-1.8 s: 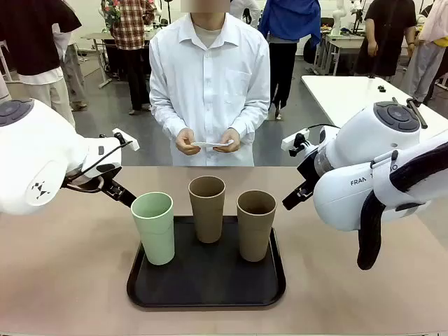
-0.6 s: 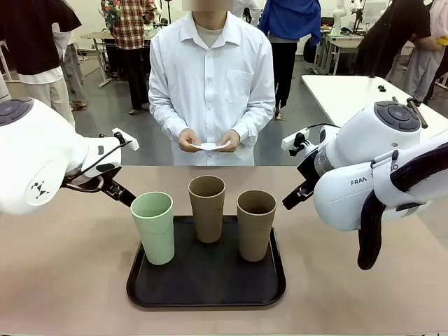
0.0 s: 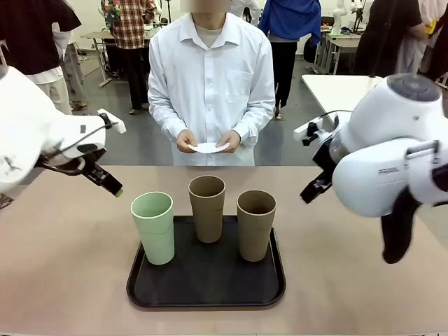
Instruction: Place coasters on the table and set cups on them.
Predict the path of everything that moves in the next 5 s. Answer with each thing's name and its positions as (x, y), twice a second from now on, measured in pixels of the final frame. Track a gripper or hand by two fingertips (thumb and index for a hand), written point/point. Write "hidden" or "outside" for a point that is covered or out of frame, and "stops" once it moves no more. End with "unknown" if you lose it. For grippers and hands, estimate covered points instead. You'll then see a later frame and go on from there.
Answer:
white scalloped coaster: (205, 148) (206, 148) (206, 148) (206, 150) (206, 151) (205, 152) (202, 149) (128, 177) (81, 195) stops
white scalloped coaster: (209, 148) (209, 148) (210, 148) (210, 149) (211, 150) (211, 150) (211, 148) (215, 140) (217, 135) (212, 140) (202, 145)
white scalloped coaster: (214, 147) (215, 148) (216, 148) (216, 149) (216, 150) (216, 149) (216, 148) (219, 140) (222, 136) (216, 141) (206, 146)
hand on the left: (192, 146)/(197, 150) (192, 147)/(197, 150) (191, 147)/(196, 151) (191, 149)/(196, 153) (191, 149)/(196, 153) (191, 149)/(195, 153) (190, 146)/(195, 151) (121, 173)/(117, 172) (77, 191)/(68, 186) (122, 176)/(115, 176) (174, 155)/(173, 159)
hand on the right: (218, 145)/(216, 150) (218, 146)/(217, 152) (219, 147)/(218, 152) (219, 149)/(218, 153) (219, 150)/(217, 154) (218, 149)/(216, 153) (218, 147)/(213, 153) (224, 140)/(215, 145) (228, 135)/(217, 141) (221, 140)/(213, 145) (209, 145)/(207, 150)
robot's left gripper: (118, 193)/(95, 176) (101, 200)/(77, 184) (102, 196)/(78, 184) (56, 155)/(58, 173) (23, 167)/(31, 198) (24, 158)/(32, 191) stops
robot's right gripper: (330, 183)/(307, 201) (370, 201)/(342, 220) (360, 194)/(333, 200) (389, 178)/(388, 151) (411, 203)/(421, 169) (419, 210)/(427, 178) stops

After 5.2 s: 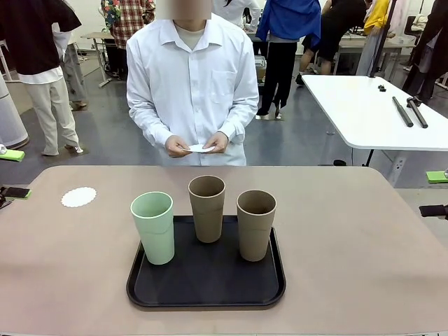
white scalloped coaster: (198, 148) (198, 150) (204, 149) (213, 144) (216, 142) (217, 142) (218, 142) (221, 143) (221, 143) (217, 144) (215, 144)
white scalloped coaster: (201, 148) (202, 150) (208, 149) (216, 144) (219, 142) (220, 142) (221, 142) (224, 143) (224, 143) (219, 144) (218, 144)
hand on the left: (188, 149)/(191, 153) (189, 149)/(190, 153) (195, 148)/(195, 152) (204, 144)/(206, 148) (207, 142)/(208, 146) (208, 141)/(209, 145) (209, 141)/(210, 146) (213, 141)/(213, 146) (213, 141)/(214, 146) (207, 142)/(208, 146) (204, 143)/(207, 147)
hand on the right: (204, 147)/(205, 152) (205, 148)/(209, 153) (213, 146)/(216, 152) (222, 143)/(223, 147) (224, 141)/(226, 145) (224, 140)/(226, 145) (225, 140)/(227, 145) (229, 141)/(231, 146) (230, 141)/(232, 146) (225, 142)/(226, 147) (223, 143)/(222, 147)
robot's left gripper: (25, 159)/(31, 193) (35, 158)/(35, 184) (71, 179)/(60, 172) (77, 210)/(64, 186) (77, 205)/(66, 182) (100, 185)/(102, 168) (96, 195)/(120, 174) (105, 211)/(124, 190) (107, 213)/(124, 192) (106, 213)/(123, 191) (112, 221)/(129, 199)

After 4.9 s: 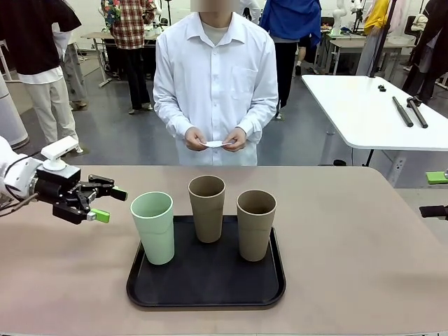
light green cup: (155, 227) (155, 227) (155, 227) (155, 227) (156, 227) (157, 228) (157, 228) (157, 228) (154, 216) (146, 184) (138, 152)
robot's left gripper: (110, 219)/(127, 198) (118, 227)/(135, 205) (129, 231)/(145, 210) (137, 235)/(154, 214) (143, 241)/(161, 220) (148, 250)/(166, 229) (152, 255)/(172, 233) (168, 247)/(171, 243) (152, 246)/(169, 226) (141, 180)/(158, 165) (140, 173)/(157, 158)

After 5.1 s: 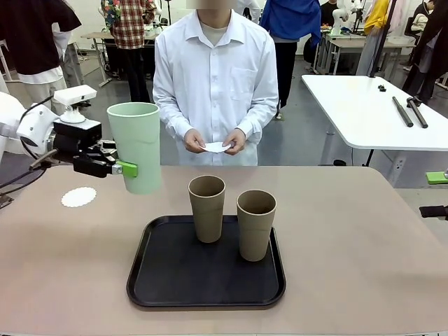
light green cup: (137, 146) (84, 137) (42, 130) (41, 127) (41, 126) (46, 134) (56, 147) (63, 158) (66, 165) (67, 171) (68, 173)
robot's left gripper: (138, 172)/(155, 157) (75, 151)/(81, 139) (55, 148)/(56, 139) (56, 143)/(55, 135) (56, 143)/(55, 136) (64, 150)/(63, 141) (80, 168)/(81, 157) (75, 174)/(77, 164) (77, 182)/(79, 170) (77, 187)/(79, 175) (77, 190)/(80, 176)

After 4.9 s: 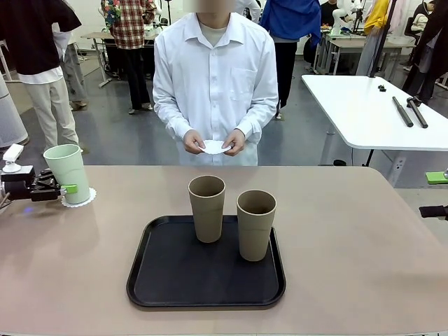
robot's left gripper: (78, 189)/(80, 177) (76, 192)/(80, 177) (75, 192)/(79, 177) (72, 196)/(77, 181) (53, 195)/(59, 179) (30, 189)/(28, 175) (9, 186)/(1, 173) (7, 164)/outside (13, 161)/outside (13, 161)/(0, 144) (12, 166)/outside

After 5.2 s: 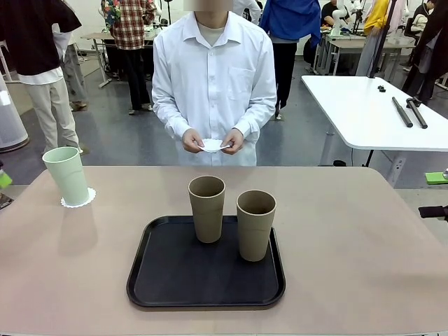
white scalloped coaster: (212, 145) (212, 145) (213, 145) (213, 145) (214, 144) (216, 143) (215, 142) (219, 153) (222, 166) (224, 180) (227, 194)
white scalloped coaster: (216, 145) (216, 145) (216, 145) (216, 145) (218, 144) (220, 143) (222, 136) (221, 129) (219, 133) (216, 138) (214, 144)
hand on the right: (221, 146)/(222, 150) (222, 146)/(222, 150) (223, 146)/(223, 150) (223, 146)/(223, 150) (224, 145)/(224, 150) (226, 144)/(224, 149) (230, 135)/(223, 140) (228, 130)/(220, 134) (225, 133)/(219, 137) (222, 137)/(219, 142) (218, 142)/(218, 146)
robot's left gripper: (9, 181)/outside (1, 185)/outside outside outside outside outside stops

